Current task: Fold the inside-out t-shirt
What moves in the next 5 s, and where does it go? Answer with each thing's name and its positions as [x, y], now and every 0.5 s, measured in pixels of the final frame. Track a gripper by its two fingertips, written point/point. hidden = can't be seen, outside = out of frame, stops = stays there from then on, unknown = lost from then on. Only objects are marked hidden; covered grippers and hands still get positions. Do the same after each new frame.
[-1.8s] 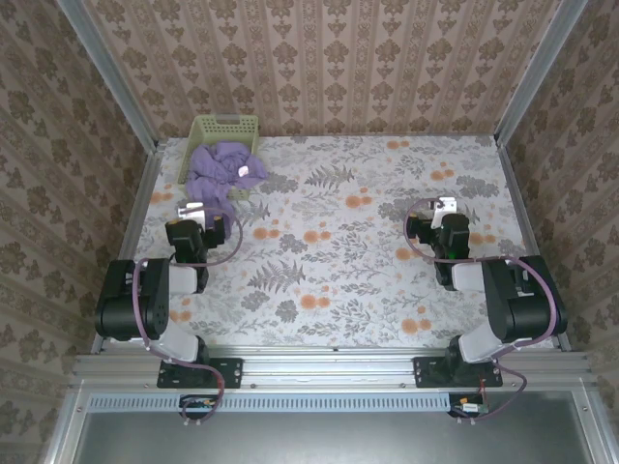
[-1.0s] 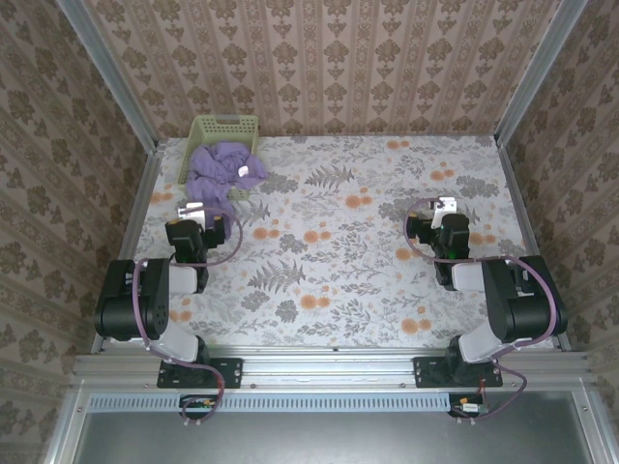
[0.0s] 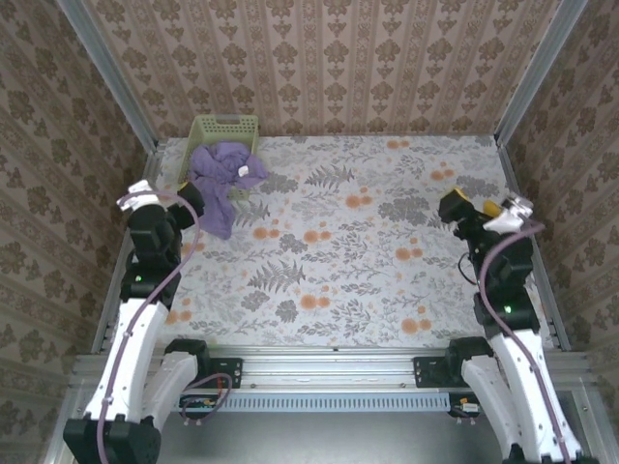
purple t-shirt: [221, 181] [221, 181] [221, 181] [214, 185] [207, 160] [201, 136] [264, 188] [326, 239] [339, 249] [339, 249] [336, 245]
green plastic basket: [220, 158] [220, 158] [220, 158] [214, 160] [203, 164] [192, 168] stops
robot's left gripper: [149, 205]/[184, 186] [169, 190]/[200, 172] [197, 173]/[226, 163] [196, 178]/[206, 174] [175, 167]/[178, 166] [181, 111]/[185, 110] [298, 140]/[303, 141] [308, 216]/[337, 224] [294, 247]/[315, 250] [307, 250]/[309, 250] [245, 205]/[246, 204]
robot's right gripper: [453, 188]/[483, 201] [438, 207]/[468, 222] [411, 211]/[441, 223] [407, 213]/[438, 224] [409, 214]/[440, 225] [415, 221]/[448, 233] [416, 226]/[450, 238] [402, 236]/[436, 246] [362, 251]/[389, 255] [358, 255]/[362, 256] [424, 210]/[425, 210]

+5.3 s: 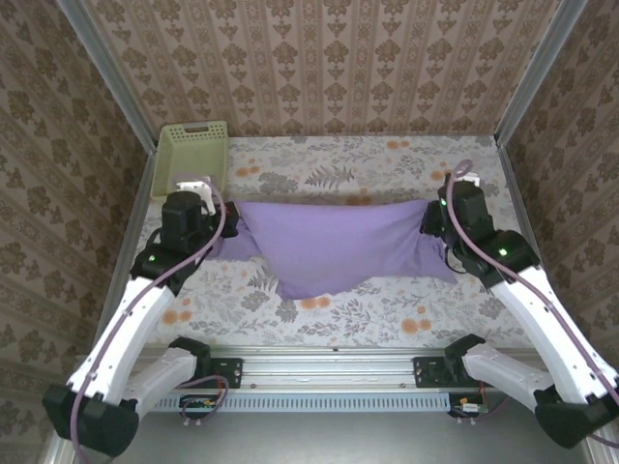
purple t-shirt: [334, 242] [333, 218] [334, 222] [332, 256] [330, 257] [330, 257] [331, 255] [332, 247] [323, 257] [320, 274] [320, 273]
robot's left gripper: [232, 206]/[233, 206] [235, 176]/[236, 176] [233, 207]/[234, 206] [223, 243]/[245, 236] [201, 258]/[224, 245] [211, 262]/[229, 251] [223, 246]/[224, 246] [182, 190]/[183, 190] [187, 228]/[188, 228] [201, 264]/[201, 264] [200, 261]/[201, 260]
robot's right gripper: [438, 206]/[439, 207] [437, 170]/[438, 170] [424, 231]/[425, 232] [401, 235]/[430, 242] [398, 198]/[423, 203] [386, 196]/[406, 201] [399, 203]/[399, 203] [453, 155]/[454, 156] [450, 234]/[451, 235] [433, 244]/[457, 261] [428, 251]/[446, 262]

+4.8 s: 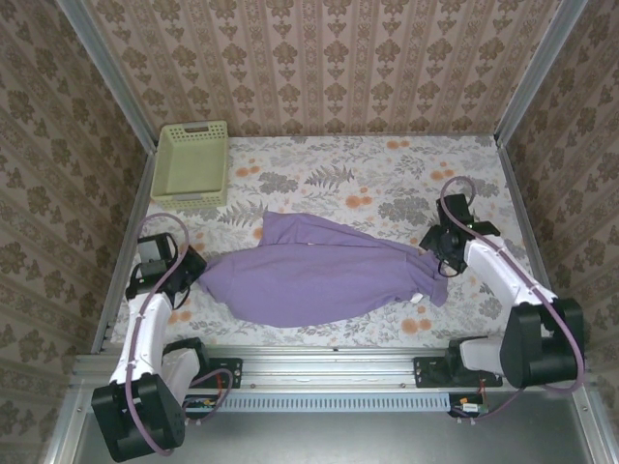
purple t-shirt: [320, 274] [319, 272] [329, 226] [336, 232] [339, 266] [344, 259] [347, 250] [349, 241] stops
robot's left gripper: [200, 262]/[200, 261] [199, 251]/[199, 250] [160, 194]/[160, 194] [111, 186]/[111, 185] [109, 139]/[110, 139] [236, 146]/[237, 146] [244, 134]/[253, 133] [229, 145]/[257, 141] [248, 251]/[277, 251] [265, 280]/[290, 279] [262, 279]/[288, 278]
robot's right gripper: [431, 244]/[453, 259] [435, 255]/[436, 255] [520, 182]/[521, 182] [604, 175]/[605, 175] [615, 131]/[616, 132] [479, 154]/[480, 154] [456, 134]/[472, 146] [421, 154]/[452, 166] [368, 279]/[402, 277] [376, 311]/[403, 312] [385, 321]/[398, 322]

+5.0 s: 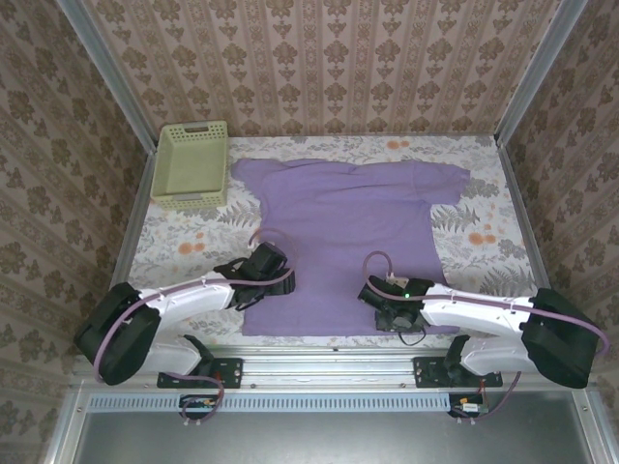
robot's left gripper: [262, 279]/[288, 278] [262, 279]/[287, 278] [261, 277]/[288, 276] [260, 276]/[288, 276] [260, 276]/[288, 276] [261, 276]/[290, 277] [292, 273]/[323, 288] [341, 276]/[366, 302] [349, 274]/[358, 282] [354, 258]/[355, 258] [356, 238]/[356, 238]
robot's right gripper: [385, 321]/[398, 321] [392, 325]/[398, 325] [399, 323]/[400, 323] [387, 323]/[398, 323] [391, 325]/[398, 326] [396, 325]/[397, 325] [395, 301]/[396, 301] [397, 280]/[398, 280] [395, 272]/[396, 272] [386, 269]/[405, 270] [347, 305]/[366, 297]

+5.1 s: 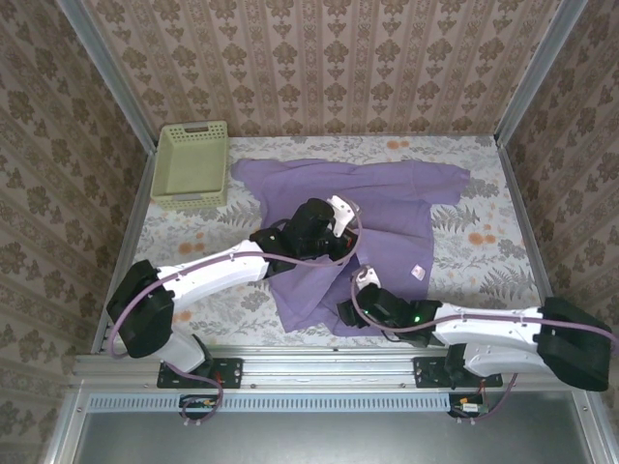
purple t-shirt: [349, 235] [349, 233] [350, 230] [345, 229] [341, 224] [337, 217] [333, 219] [330, 228] [329, 239] [334, 251] [338, 252]
robot's left gripper: [357, 237]/[357, 237] [356, 230]/[357, 231] [354, 219]/[355, 220] [354, 188]/[355, 189] [365, 176]/[366, 177] [358, 165]/[359, 166] [328, 141]/[329, 142] [275, 136]/[277, 136] [257, 180]/[259, 179] [286, 205]/[304, 207] [321, 219]/[342, 232]
robot's right gripper: [342, 303]/[360, 295] [335, 291]/[355, 283] [346, 256]/[367, 253] [342, 216]/[365, 218] [330, 206]/[361, 207] [332, 202]/[355, 201] [356, 218]/[357, 218] [348, 232]/[349, 231] [356, 246]/[357, 246] [352, 249]/[353, 248] [352, 249]/[353, 249]

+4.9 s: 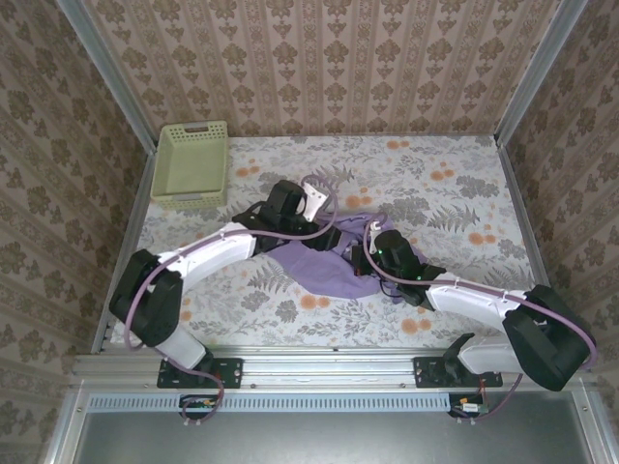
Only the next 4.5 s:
purple t-shirt: [339, 254] [333, 242] [335, 245] [338, 248] [337, 243] [335, 249] [335, 253] [336, 252] [342, 245] [341, 254]
robot's left gripper: [316, 221]/[337, 234] [330, 174]/[338, 175] [290, 212]/[319, 218] [334, 238]/[349, 244] [311, 207]/[312, 207] [277, 222]/[277, 222] [281, 235]/[282, 235] [278, 234]/[279, 234] [254, 199]/[254, 199] [278, 238]/[297, 239]
robot's right gripper: [353, 248]/[354, 248] [350, 258]/[350, 257] [363, 253]/[364, 253] [365, 256]/[366, 256] [393, 246]/[394, 246] [380, 263]/[398, 263] [346, 242]/[373, 234] [354, 248]/[355, 247] [393, 213]/[394, 213] [374, 267]/[390, 265]

